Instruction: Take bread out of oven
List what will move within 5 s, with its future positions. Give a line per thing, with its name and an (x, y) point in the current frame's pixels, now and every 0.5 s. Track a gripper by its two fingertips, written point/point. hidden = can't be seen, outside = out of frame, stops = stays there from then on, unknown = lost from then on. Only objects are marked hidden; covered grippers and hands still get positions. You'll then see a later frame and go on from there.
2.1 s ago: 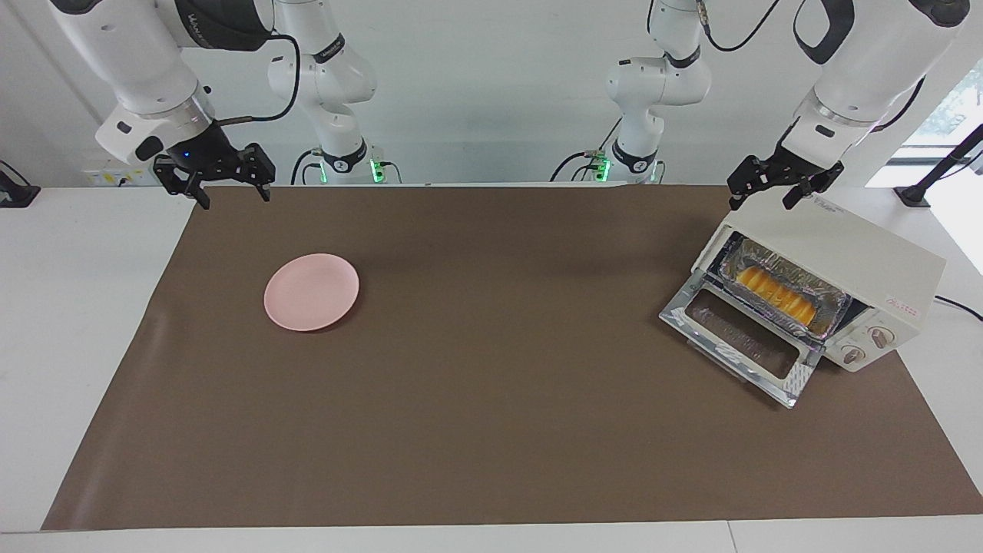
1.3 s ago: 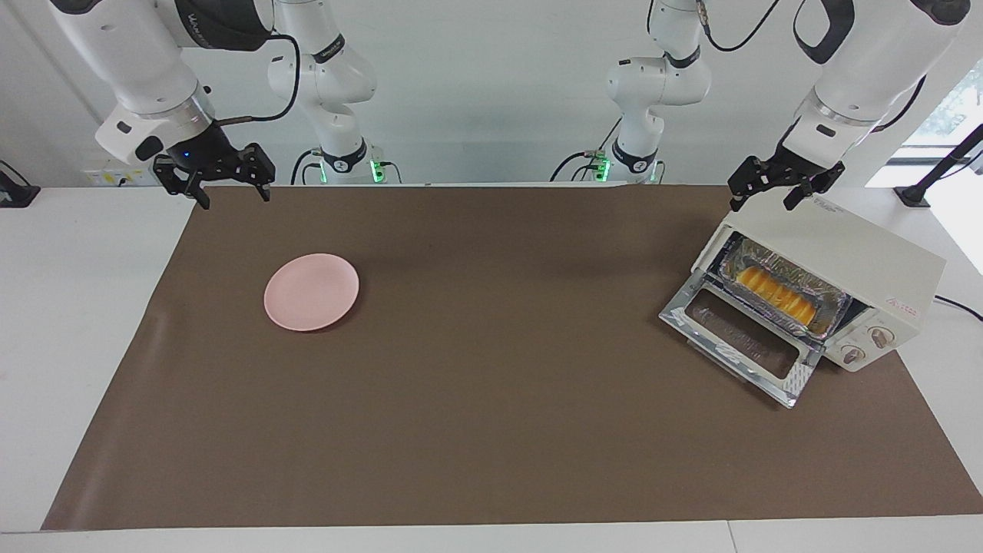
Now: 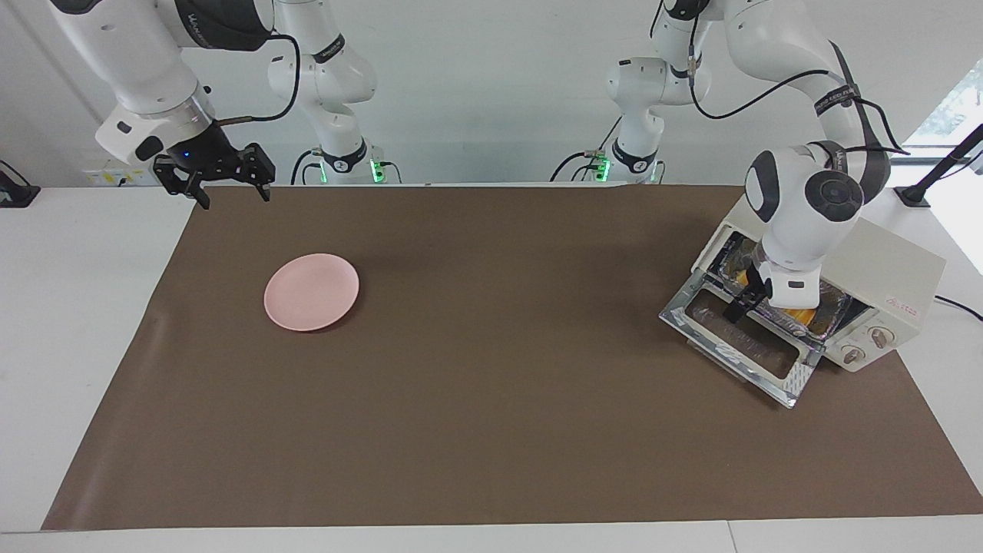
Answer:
foil tray: (779, 290) (778, 291) (774, 300) (703, 335) (577, 329) (528, 324) stops
yellow ridged bread loaf: (776, 295) (775, 296) (770, 306) (692, 337) (563, 336) (519, 332) stops
robot's left gripper: (737, 320)/(766, 293) (731, 318)/(754, 295) (739, 309)/(740, 308) (666, 328)/(666, 327) (515, 312)/(515, 312) (498, 308)/(506, 308) (531, 310)/(574, 300) (699, 259)/(744, 245) (738, 226)/(783, 215) (733, 225)/(779, 216) (730, 219)/(776, 211)
robot's right gripper: (208, 204)/(265, 197) (208, 204)/(265, 197) (208, 204)/(265, 197) (208, 204)/(265, 197) (207, 204)/(264, 197) (206, 204)/(262, 197) (218, 206)/(274, 199) (331, 243)/(383, 243) (431, 287)/(476, 294) (463, 319)/(505, 329) (464, 325)/(506, 333)

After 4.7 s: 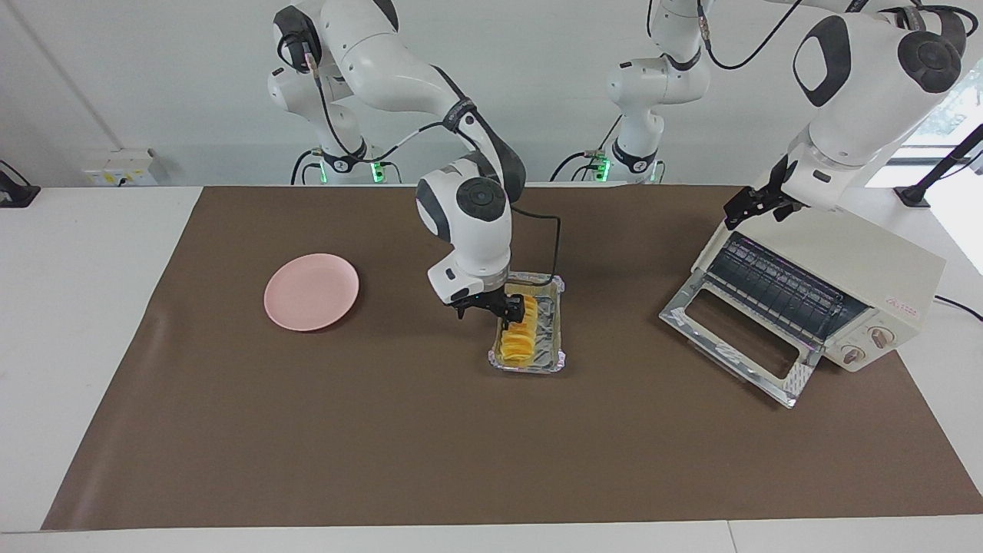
foil tray: (528, 323) (528, 323) (526, 323) (498, 329) (431, 346) (363, 363) (309, 385) stops
yellow ridged bread loaf: (519, 330) (519, 330) (517, 330) (489, 336) (424, 354) (358, 372) (306, 393) stops
robot's right gripper: (464, 323)/(506, 333) (464, 326)/(506, 331) (480, 331)/(497, 333) (481, 335)/(481, 335) (375, 365)/(375, 365) (290, 390)/(291, 390) (276, 402)/(276, 402) (259, 396)/(284, 393) (257, 389)/(308, 379) (275, 403)/(324, 392) (275, 400)/(324, 390)

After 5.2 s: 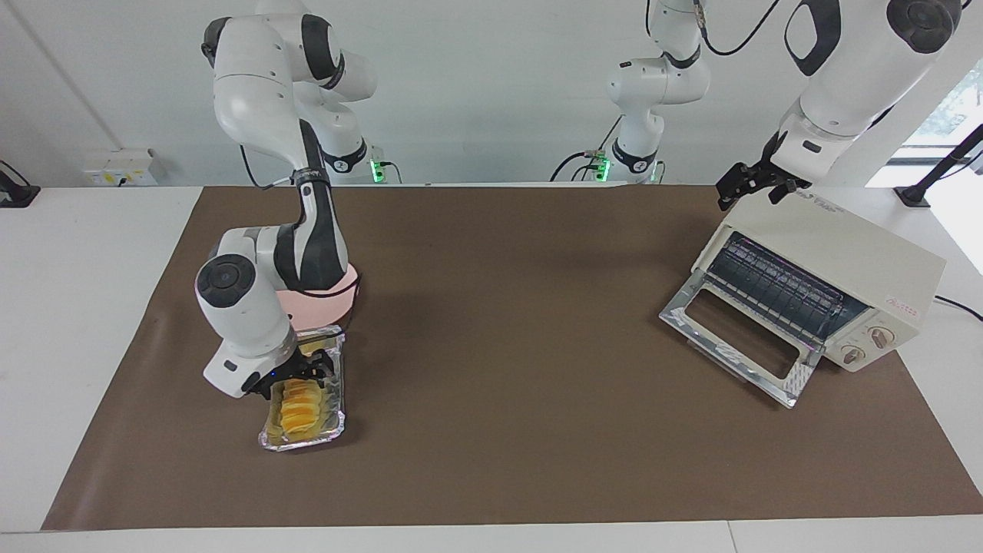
yellow ridged bread loaf: (303, 395) (303, 395) (303, 395) (303, 392) (298, 366) (292, 299) (303, 278) (316, 283) stops
robot's right gripper: (269, 395)/(319, 385) (276, 394)/(325, 383) (288, 400)/(333, 391) (298, 398)/(312, 395) (287, 351)/(291, 351) (287, 283)/(290, 282) (306, 279)/(310, 279) (312, 287)/(316, 286) (284, 274)/(322, 269) (240, 231)/(293, 222) (192, 192)/(249, 182)

